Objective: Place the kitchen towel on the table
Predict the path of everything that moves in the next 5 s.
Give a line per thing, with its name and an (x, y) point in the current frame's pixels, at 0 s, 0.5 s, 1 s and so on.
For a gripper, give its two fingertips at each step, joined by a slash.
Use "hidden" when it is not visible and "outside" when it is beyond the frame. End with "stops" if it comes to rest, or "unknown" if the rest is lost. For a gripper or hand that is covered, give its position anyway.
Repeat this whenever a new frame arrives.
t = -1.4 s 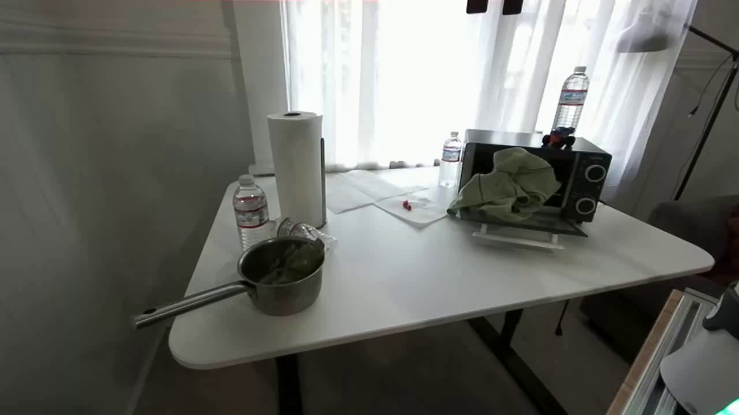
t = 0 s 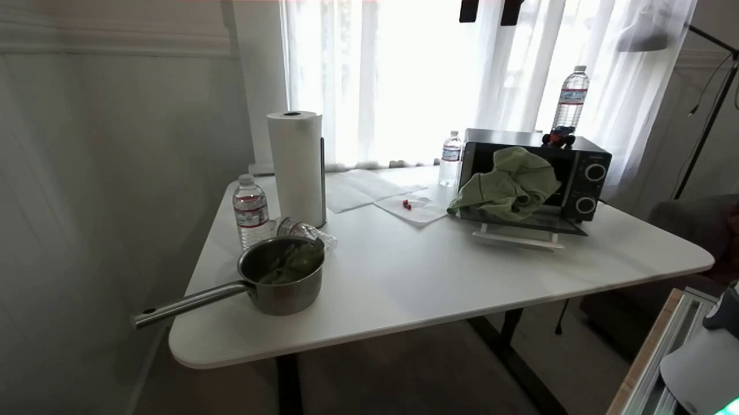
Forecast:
gripper: (510, 26)/(472, 24) (523, 69)/(482, 66) (528, 115)/(486, 114) (535, 126)/(495, 126) (540, 142)/(500, 144) (545, 162)/(507, 165) (532, 173)/(496, 173) (521, 179)/(488, 175) (517, 188)/(493, 186) (508, 197)/(500, 197) (509, 194)/(505, 195)

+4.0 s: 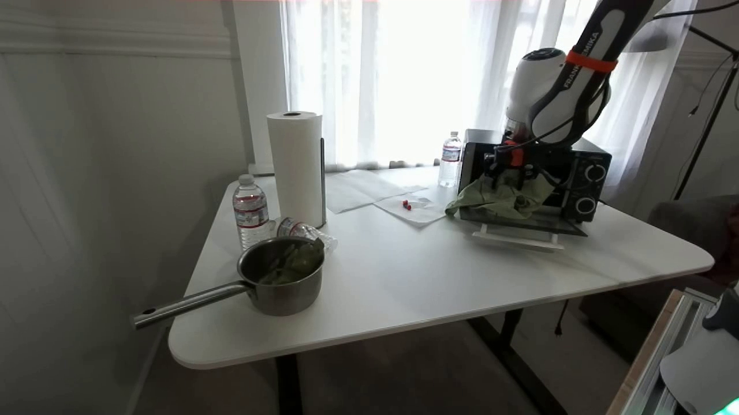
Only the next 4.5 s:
green kitchen towel: (505, 194) (503, 194) (502, 194) (491, 187) (460, 180) (437, 209) (444, 250) (449, 277) stops
gripper: (517, 188)/(493, 186) (508, 197)/(500, 197) (509, 194)/(505, 195) (502, 174)/(498, 174) (469, 152)/(465, 152) (454, 192)/(451, 194) (474, 228)/(472, 231) (477, 227)/(472, 234) (481, 225)/(468, 238) (486, 226)/(461, 236)

